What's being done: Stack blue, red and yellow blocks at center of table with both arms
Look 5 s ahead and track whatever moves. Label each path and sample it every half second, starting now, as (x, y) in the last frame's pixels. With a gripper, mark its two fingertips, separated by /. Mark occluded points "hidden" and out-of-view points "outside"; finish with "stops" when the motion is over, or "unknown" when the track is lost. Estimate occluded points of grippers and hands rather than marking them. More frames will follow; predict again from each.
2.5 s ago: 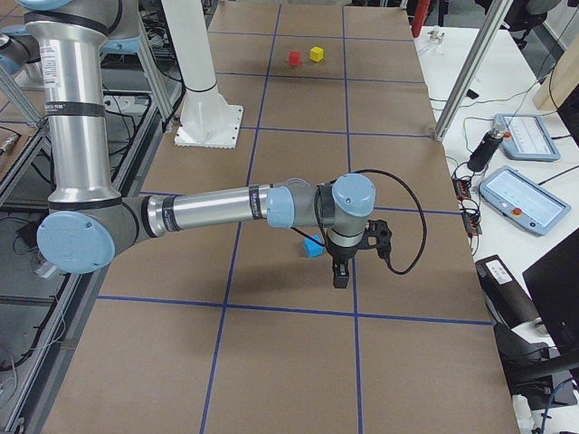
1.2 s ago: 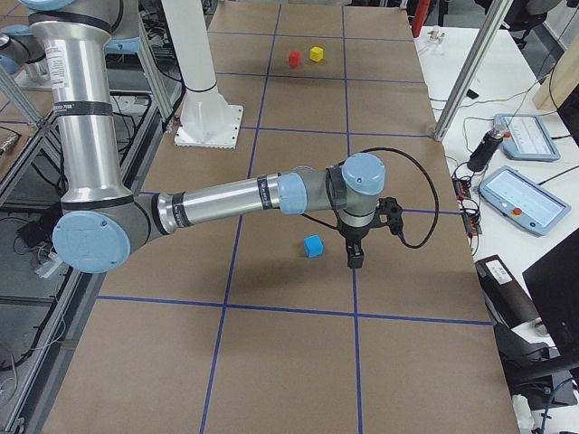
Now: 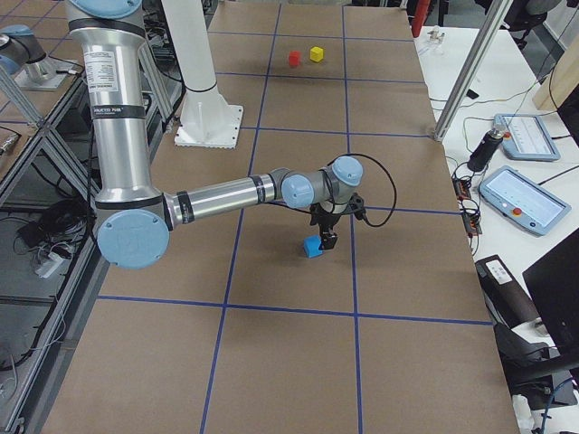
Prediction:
blue block: (313, 246) (313, 247) (314, 247) (321, 224) (335, 178) (341, 145) (332, 136) (324, 128) stops
robot's left gripper: outside outside outside outside outside outside outside outside outside outside outside/(328, 5)
robot's right gripper: (313, 226)/(321, 248) (307, 234)/(316, 256) (309, 238)/(317, 260) (313, 236)/(318, 248) (338, 182)/(342, 194) (339, 133)/(341, 142) (328, 126)/(328, 134) (322, 125)/(322, 133) (320, 123)/(319, 131) (322, 115)/(321, 129) (345, 112)/(343, 127)

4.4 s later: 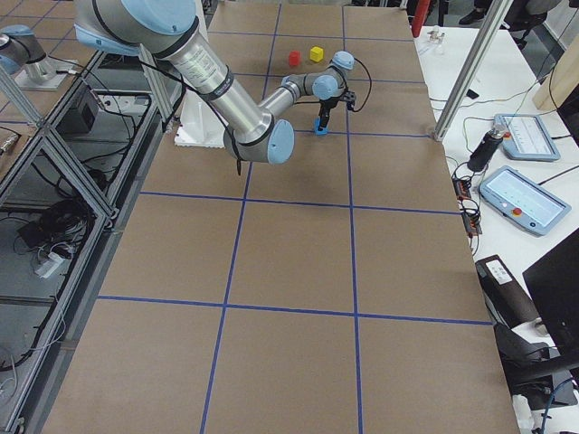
robot's left gripper: outside outside (319, 20)/(321, 29) (296, 39)/(297, 48) (290, 43)/(290, 53) (291, 46)/(289, 57) (293, 50)/(291, 61) (293, 52)/(291, 63) (293, 55)/(291, 64) (289, 55)/(288, 61) (299, 60)/(298, 67)
robot's right gripper: (320, 117)/(320, 131) (339, 109)/(337, 124) (360, 134)/(360, 151) (369, 170)/(373, 189) (367, 178)/(372, 197) (366, 180)/(370, 199) stops

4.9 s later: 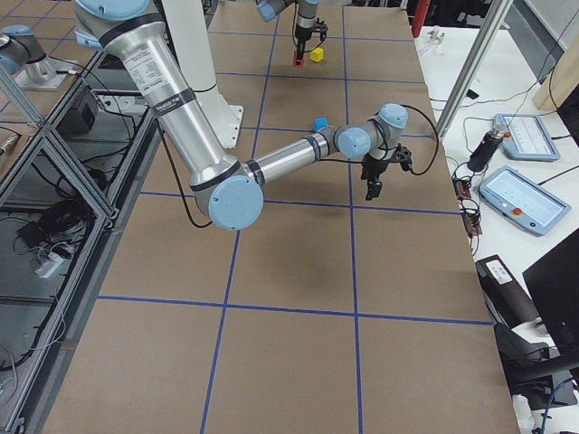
red block: (299, 59) (316, 79) (320, 96) (322, 113) stops
robot's left gripper: (297, 59)/(296, 65) (312, 76)/(313, 84) (322, 101)/(324, 109) (320, 112)/(321, 120) (319, 113)/(321, 121) (320, 114)/(321, 122) (322, 109)/(323, 121) (329, 89)/(332, 101) (334, 58)/(334, 69) (324, 45)/(321, 55) (319, 42)/(311, 51)
robot's right gripper: (363, 180)/(368, 199) (367, 187)/(373, 207) (377, 212)/(385, 235) (371, 243)/(376, 271) (367, 251)/(371, 280) (367, 253)/(371, 282) (368, 255)/(371, 285) (352, 275)/(355, 308) (335, 295)/(334, 331) (338, 293)/(339, 328) (339, 291)/(340, 326)

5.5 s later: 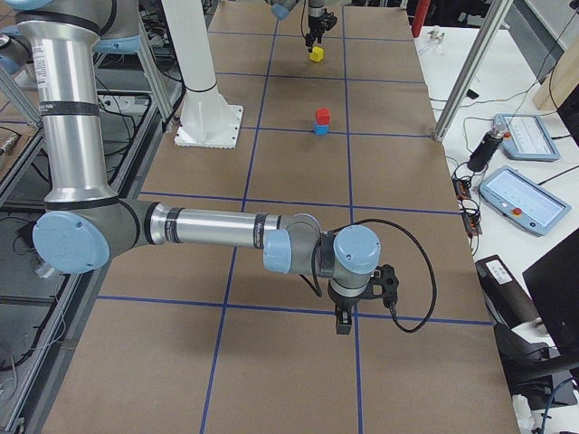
yellow block: (317, 54) (317, 54) (317, 54) (318, 52) (319, 50) (321, 57) (323, 69) (326, 81) (325, 90) (323, 96) (321, 103)
robot's left gripper: (317, 44)/(309, 53) (318, 47)/(310, 55) (318, 48)/(310, 56) (320, 50)/(311, 59) (319, 51)/(315, 56) (328, 47)/(324, 53) (326, 61)/(324, 67) (326, 80)/(326, 87) (325, 90)/(327, 97) (323, 97)/(325, 104) (321, 102)/(323, 109)

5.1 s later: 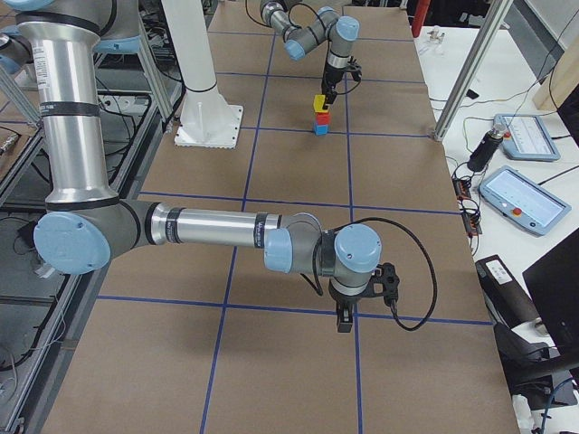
robot's left gripper: (321, 103)/(323, 110) (321, 103)/(323, 110) (321, 104)/(323, 111) (322, 104)/(324, 112) (322, 104)/(324, 112) (322, 104)/(325, 112) (323, 99)/(327, 112) (330, 80)/(333, 91) (335, 40)/(333, 50) outside/(335, 3) outside

